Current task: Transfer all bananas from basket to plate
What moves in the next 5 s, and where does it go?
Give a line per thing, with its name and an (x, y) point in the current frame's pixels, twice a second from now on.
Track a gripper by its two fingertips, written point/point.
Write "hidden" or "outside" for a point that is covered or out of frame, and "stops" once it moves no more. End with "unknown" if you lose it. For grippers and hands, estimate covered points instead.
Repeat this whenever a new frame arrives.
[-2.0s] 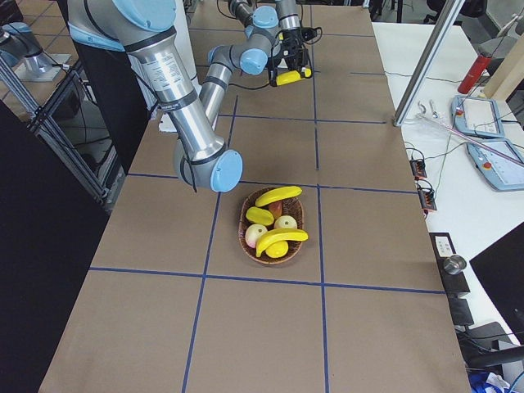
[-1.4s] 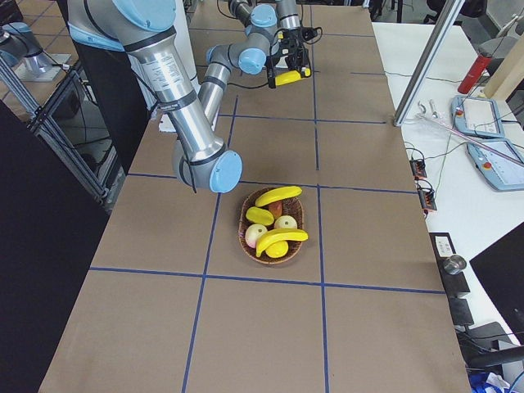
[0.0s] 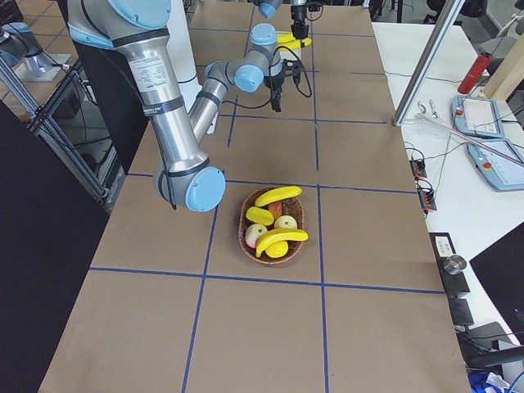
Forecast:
yellow banana: (293, 45) (287, 40) (285, 39) (283, 39) stops
robot's left gripper: (300, 46)/(303, 46) (294, 41)/(296, 43) (289, 39)/(292, 41) (290, 38)/(292, 41) (290, 38)/(292, 42) (290, 34)/(294, 41) (294, 27)/(299, 33) (296, 22)/(301, 28) stops
robot's right gripper: (279, 93)/(278, 111) (279, 95)/(277, 113) (284, 101)/(281, 118) (283, 107)/(279, 124) (283, 110)/(279, 127) (282, 121)/(281, 138) (280, 149)/(284, 166) (277, 169)/(281, 187) (277, 180)/(281, 199) (274, 186)/(279, 204) (272, 187)/(276, 204)

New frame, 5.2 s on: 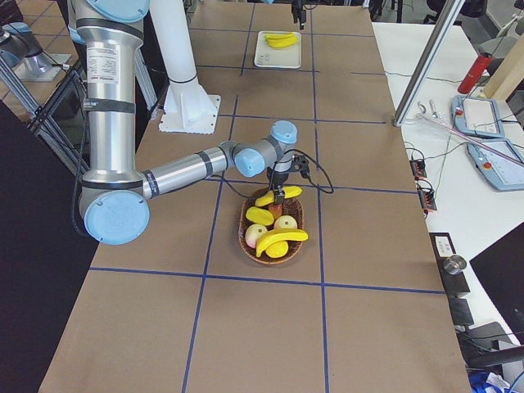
yellow banana: (278, 195) (280, 184) (283, 173) (284, 153) (285, 123) (285, 94) (282, 85) (280, 78) (277, 71) (275, 67) (274, 66)
robot's left gripper: (297, 22)/(303, 28) (297, 21)/(303, 27) (297, 21)/(303, 27) (299, 21)/(305, 26) (305, 28)/(312, 32) (301, 38)/(308, 37) (299, 42)/(306, 37) (292, 51)/(301, 44) (284, 61)/(293, 53) (283, 65)/(291, 58) (281, 68)/(289, 60)
robot's right gripper: (271, 188)/(276, 204) (266, 188)/(268, 196) (270, 176)/(272, 184) (282, 147)/(285, 155) (284, 107)/(284, 115) (277, 90)/(278, 99) (272, 80)/(273, 88) (270, 71)/(271, 80) (268, 69)/(270, 77) (264, 65)/(265, 74) (262, 64)/(263, 73)

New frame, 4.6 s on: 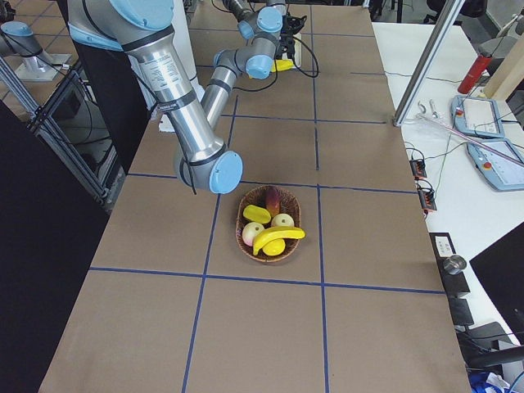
yellow banana: (274, 66) (274, 66) (273, 66) (273, 66) (274, 65) (277, 57) (280, 48) stops
robot's left gripper: (282, 66)/(291, 58) (281, 68)/(289, 61) (280, 70)/(285, 66) (281, 70)/(284, 67) (285, 68)/(288, 66) (297, 54)/(301, 54) (293, 44)/(296, 45) (293, 42)/(295, 44) (293, 41)/(296, 45) (293, 37)/(299, 44) (294, 36)/(300, 42)
robot's right gripper: (263, 65)/(264, 73) (262, 64)/(263, 73) (262, 64)/(263, 73) (261, 58)/(264, 76) (261, 57)/(264, 77) (266, 77)/(268, 98) (275, 98)/(274, 119) (276, 103)/(275, 123) (276, 103)/(275, 123) (279, 107)/(278, 127) (282, 138)/(285, 159)

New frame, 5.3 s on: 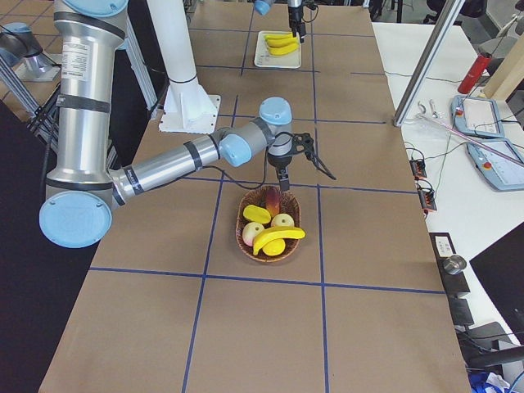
large yellow banana: (278, 236) (278, 236) (278, 236) (278, 236) (278, 235) (280, 226) (281, 217) (283, 207) (290, 151) (292, 102) (282, 79)
robot's left gripper: (296, 36)/(302, 41) (296, 39)/(304, 43) (296, 40)/(303, 45) (296, 40)/(303, 45) (296, 40)/(303, 45) (297, 40)/(304, 45) (297, 40)/(304, 45) (297, 40)/(304, 45) (299, 43)/(306, 47) (296, 53)/(306, 54) (293, 55)/(303, 52)
robot's right gripper: (280, 167)/(284, 188) (274, 204)/(281, 224) (272, 222)/(278, 243) (271, 224)/(276, 245) (269, 224)/(274, 244) (269, 228)/(273, 243) (271, 222)/(273, 232) (276, 203)/(279, 212) (292, 141)/(296, 150) (286, 93)/(288, 102) (275, 73)/(277, 81)

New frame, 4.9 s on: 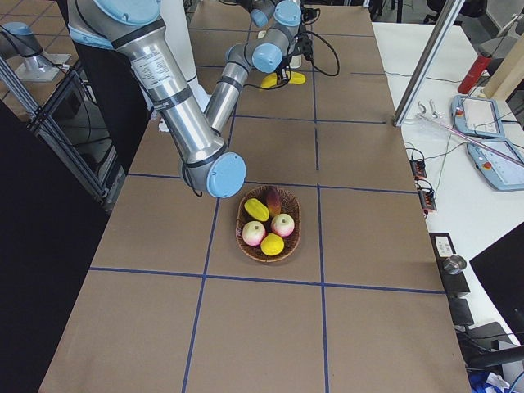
large yellow banana: (282, 79) (280, 74) (277, 68) (276, 65) (276, 65) (278, 65) (283, 59) (286, 55) stops
robot's left gripper: (293, 56)/(303, 52) (290, 61)/(300, 55) (287, 66)/(297, 60) (285, 68)/(294, 63) (287, 69)/(292, 67) (288, 69)/(292, 67) (294, 62)/(298, 62) (297, 54)/(300, 55) (293, 51)/(296, 53) (292, 49)/(294, 52) (291, 45)/(298, 52)
robot's right gripper: (276, 75)/(279, 83) (270, 65)/(272, 73) (268, 62)/(270, 70) (268, 61)/(270, 69) (268, 59)/(271, 70) (266, 53)/(271, 72) (266, 58)/(270, 77) (270, 72)/(274, 92) (275, 84)/(277, 103) stops

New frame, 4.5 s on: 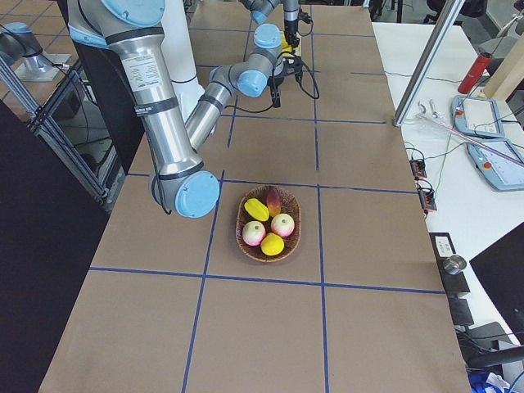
robot's left gripper: (292, 49)/(294, 52) (291, 45)/(298, 52) (294, 38)/(300, 45) (302, 11)/(304, 20) outside/(303, 1) outside outside outside outside stops
robot's right gripper: (275, 87)/(277, 106) (276, 86)/(278, 106) (285, 95)/(286, 114) (296, 131)/(302, 149) (308, 193)/(317, 218) (297, 232)/(304, 260) (288, 246)/(293, 275) (286, 253)/(290, 282) (290, 250)/(293, 280) stops

